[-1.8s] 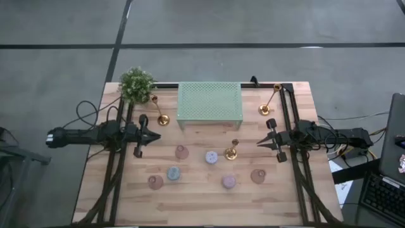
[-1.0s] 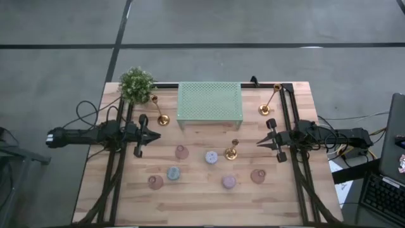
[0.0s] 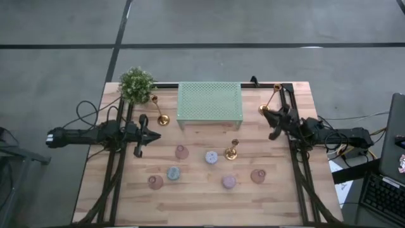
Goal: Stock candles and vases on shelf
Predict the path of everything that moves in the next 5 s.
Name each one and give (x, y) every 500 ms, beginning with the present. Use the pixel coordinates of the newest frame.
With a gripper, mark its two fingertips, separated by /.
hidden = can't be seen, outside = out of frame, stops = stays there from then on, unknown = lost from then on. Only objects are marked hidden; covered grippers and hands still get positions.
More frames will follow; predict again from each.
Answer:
tall gold candlestick: (270, 100) (270, 100) (270, 100) (270, 100) (270, 100) (270, 100) (268, 98) (266, 96) (265, 93) (260, 84) (249, 77)
robot's right gripper: (262, 111)/(262, 110) (261, 111)/(261, 111) (268, 108)/(272, 105) (271, 103)/(280, 101) (270, 100)/(278, 98) (270, 97)/(277, 94) (269, 94)/(273, 93) (271, 93)/(271, 93) (269, 86)/(269, 86) (264, 75)/(264, 75) (251, 69)/(251, 69)

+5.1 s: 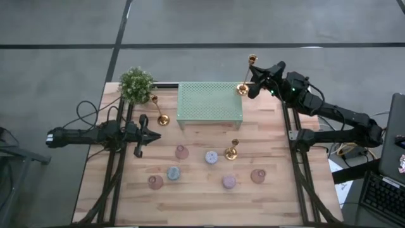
tall gold candlestick: (247, 75) (240, 75) (233, 74) stops
robot's right gripper: (250, 67)/(250, 67) (238, 63)/(238, 63) (235, 62)/(235, 62) (240, 69)/(240, 69) (239, 90)/(240, 89) (241, 111)/(242, 104) (245, 137)/(244, 128) (243, 149)/(242, 141) (236, 152)/(235, 144) (232, 152)/(230, 144) (231, 148)/(231, 146)

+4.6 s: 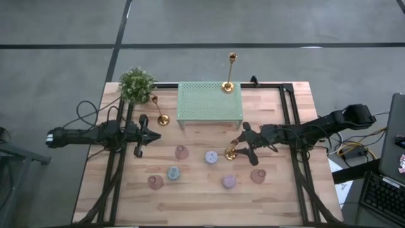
short gold candlestick: (232, 150) (229, 149) (227, 147) (224, 144) (220, 139) (206, 141) (197, 137) stops
robot's left gripper: (161, 136)/(161, 137) (161, 136)/(161, 137) (161, 136)/(161, 137) (161, 136)/(161, 137) (156, 125)/(156, 126) (163, 125)/(163, 128) (175, 124)/(175, 133) (191, 125)/(191, 135) (200, 127)/(201, 136) (199, 129)/(199, 134) (199, 131)/(199, 132)
robot's right gripper: (231, 151)/(230, 144) (231, 147)/(231, 147) (227, 145)/(227, 144) (223, 140)/(223, 140) (219, 136)/(219, 135) (204, 137)/(204, 137) (195, 132)/(195, 132) stops

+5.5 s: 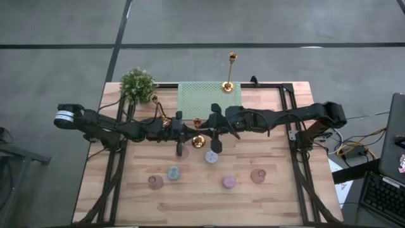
short gold candlestick: (198, 134) (199, 128) (198, 112) (199, 97) (205, 86) (210, 80) stops
robot's left gripper: (199, 131)/(199, 131) (199, 125)/(199, 126) (200, 109)/(200, 110) (198, 92)/(198, 93) (202, 82)/(203, 82) (210, 77)/(211, 78) (209, 75)/(209, 75) (210, 75)/(211, 76) (211, 76)/(212, 76) (210, 76)/(212, 77) (207, 76)/(211, 80)
robot's right gripper: (196, 131)/(196, 129) (209, 136)/(210, 130) (222, 144)/(221, 137) (231, 153)/(229, 147) (233, 154)/(233, 153) stops

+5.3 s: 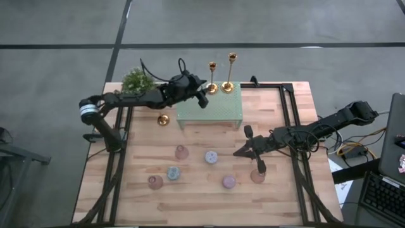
robot's left gripper: (205, 80)/(209, 86) (192, 86)/(195, 93) (172, 93)/(175, 101) (172, 91)/(175, 99) (150, 65)/(156, 73) (145, 81)/(149, 88) (143, 96)/(147, 102) (150, 104)/(154, 110) (154, 101)/(158, 106) (156, 96)/(161, 101) (157, 97)/(158, 98)

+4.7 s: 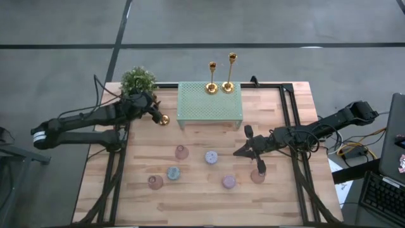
medium gold candlestick: (160, 111) (159, 107) (158, 102) (164, 94) (171, 87) (178, 82) (183, 79) (189, 76) stops
robot's left gripper: (155, 96)/(160, 100) (158, 96)/(159, 97) (159, 91)/(160, 92) (156, 80)/(157, 81) (164, 72)/(165, 73) (180, 69)/(181, 70) (188, 64)/(189, 65) (189, 62)/(190, 62) (191, 62)/(192, 63) (191, 62)/(192, 63) (190, 65)/(192, 67)

